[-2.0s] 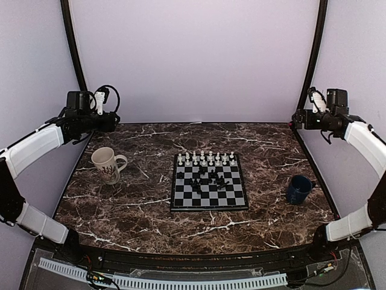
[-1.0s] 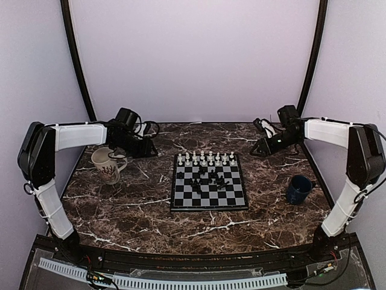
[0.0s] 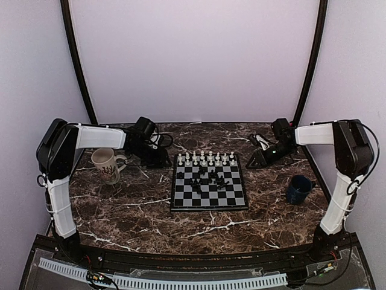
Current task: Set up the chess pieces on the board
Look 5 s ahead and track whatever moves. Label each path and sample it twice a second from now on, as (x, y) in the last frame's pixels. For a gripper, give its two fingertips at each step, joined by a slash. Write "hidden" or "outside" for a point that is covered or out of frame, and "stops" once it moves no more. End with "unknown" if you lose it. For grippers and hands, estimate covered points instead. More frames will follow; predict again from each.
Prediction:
chessboard: (209, 182) (209, 182) (208, 182) (208, 186) (209, 194) (210, 200) stops
black chess rook: (180, 175) (180, 175) (179, 175) (179, 179) (179, 187) (179, 193) (179, 193) (179, 193) (179, 193) (179, 196) (179, 206)
black chess pawn: (199, 182) (199, 182) (198, 182) (198, 186) (198, 195) (199, 201) stops
black chess bishop: (199, 191) (199, 191) (198, 191) (198, 195) (199, 204) (200, 210) stops
tall black chess piece: (201, 171) (201, 171) (200, 171) (200, 174) (200, 182) (200, 188) stops
small black chess piece: (216, 175) (216, 175) (215, 175) (215, 178) (216, 186) (216, 192) stops
left gripper: (170, 166)/(171, 163) (171, 170)/(172, 167) (172, 172)/(173, 168) (172, 176)/(173, 172) (171, 184)/(172, 180) (171, 190)/(172, 186) (171, 189)/(176, 184) (176, 195)/(181, 190) (176, 195)/(182, 191) (177, 197)/(181, 195) (178, 206)/(182, 204)
right gripper: (247, 169)/(246, 166) (244, 173)/(244, 170) (241, 172)/(240, 169) (240, 176)/(240, 173) (242, 183)/(241, 179) (246, 185)/(244, 182) (254, 180)/(252, 176) stops

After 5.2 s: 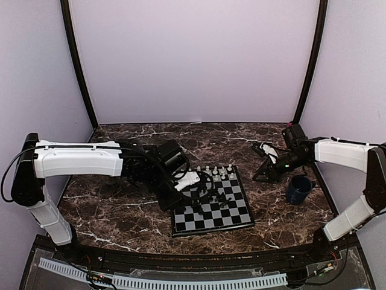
black chess rook: (180, 209) (179, 219) (180, 224) stops
black chess pawn: (199, 201) (199, 201) hidden (199, 201) (199, 201) (199, 201) (199, 201) (199, 201) (194, 198) (185, 199) (180, 206)
left gripper: (178, 210)/(182, 207) (176, 219)/(181, 217) (177, 225)/(181, 222) (177, 225)/(182, 222) (169, 193)/(175, 189) (160, 158)/(164, 153) (157, 148)/(160, 144) (156, 146)/(160, 141) (156, 146)/(160, 141) (156, 145)/(159, 140) (154, 143)/(158, 138)
right gripper: (255, 181)/(252, 177) (255, 181)/(252, 177) (255, 182)/(252, 178) (255, 179)/(252, 176) (241, 169)/(237, 166) (217, 173)/(212, 171) (200, 193)/(194, 190) (197, 201)/(192, 199) (194, 199)/(189, 197) (187, 199)/(183, 197) (182, 206)/(178, 204)

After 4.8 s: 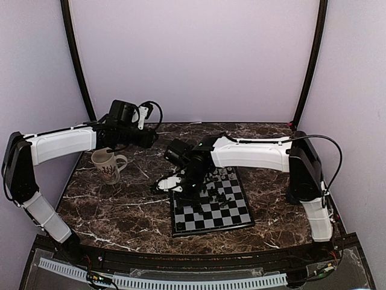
black chess pawn: (180, 205) (180, 208) (179, 216) (180, 218) stops
black chess bishop: (200, 210) (200, 210) (200, 210) (200, 210) (200, 210) (200, 210) (200, 210) (197, 216) (190, 215) (189, 215) (192, 217)
right gripper: (182, 205)/(178, 203) (182, 208)/(177, 206) (181, 216)/(177, 213) (182, 217)/(177, 215) (195, 207)/(189, 205) (203, 210)/(197, 207) (202, 211)/(198, 208) (199, 215)/(194, 213) (192, 214)/(187, 212) (191, 214)/(186, 212) (194, 216)/(190, 214)

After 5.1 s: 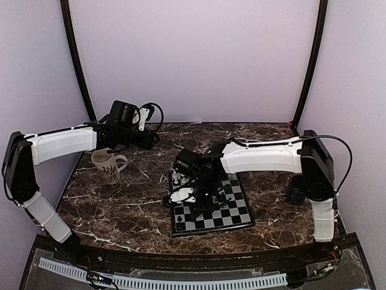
black chess bishop: (193, 217) (200, 221) stops
tall black chess piece: hidden hidden hidden hidden (200, 188) (200, 188) (200, 188) (208, 190) (209, 214) stops
right gripper: (195, 216)/(191, 214) (202, 220)/(198, 217) (205, 219)/(200, 216) (212, 202)/(206, 199) (212, 182)/(206, 179) (203, 184)/(197, 182) (202, 187)/(197, 185) (210, 189)/(205, 186) (212, 214)/(207, 212) (212, 214)/(207, 212) (214, 209)/(208, 207)

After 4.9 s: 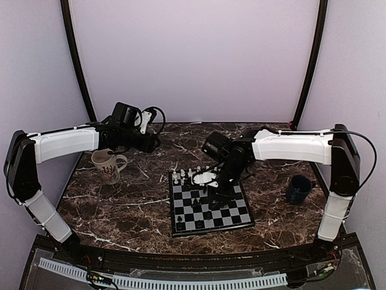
tall black chess piece: (207, 215) (207, 215) (207, 215) (204, 209) (206, 214) (209, 218) (215, 220) (218, 221) stops
left gripper: (157, 147)/(160, 143) (157, 147)/(160, 143) (157, 147)/(160, 143) (157, 147)/(160, 143) (157, 147)/(160, 143) (157, 147)/(160, 143) (157, 148)/(161, 143) (158, 148)/(161, 143) (159, 148)/(163, 144) (162, 149)/(165, 144) (189, 164)/(194, 159)
right gripper: (215, 207)/(209, 205) (212, 214)/(206, 212) (211, 214)/(206, 211) (207, 208)/(202, 206) (208, 213)/(203, 211) (212, 218)/(207, 215) (218, 219)/(213, 217) (222, 220)/(216, 218) (225, 212)/(219, 209) (234, 188)/(229, 186) (247, 164)/(242, 162)

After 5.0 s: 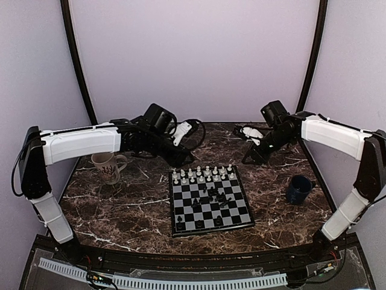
small black chess piece: (216, 192) (216, 192) (216, 192) (216, 192) (216, 192) (216, 192) (218, 189) (212, 185) (192, 188) (178, 192) (176, 189)
left gripper: (189, 164)/(194, 159) (203, 181)/(209, 176) (204, 189)/(210, 184) (210, 184)/(217, 180) (212, 190)/(219, 186) (214, 192)/(218, 189) (217, 189)/(221, 186) (210, 186)/(215, 183) (190, 188)/(194, 185) (176, 192)/(181, 189) (174, 189)/(179, 186)
right gripper: (247, 164)/(242, 162) (246, 171)/(241, 168) (245, 174)/(240, 171) (246, 175)/(241, 172) (250, 170)/(244, 167) (251, 169)/(245, 166) (251, 169)/(246, 166) (248, 176)/(243, 173) (239, 200)/(233, 197) (227, 220)/(221, 217) (217, 224)/(211, 221)

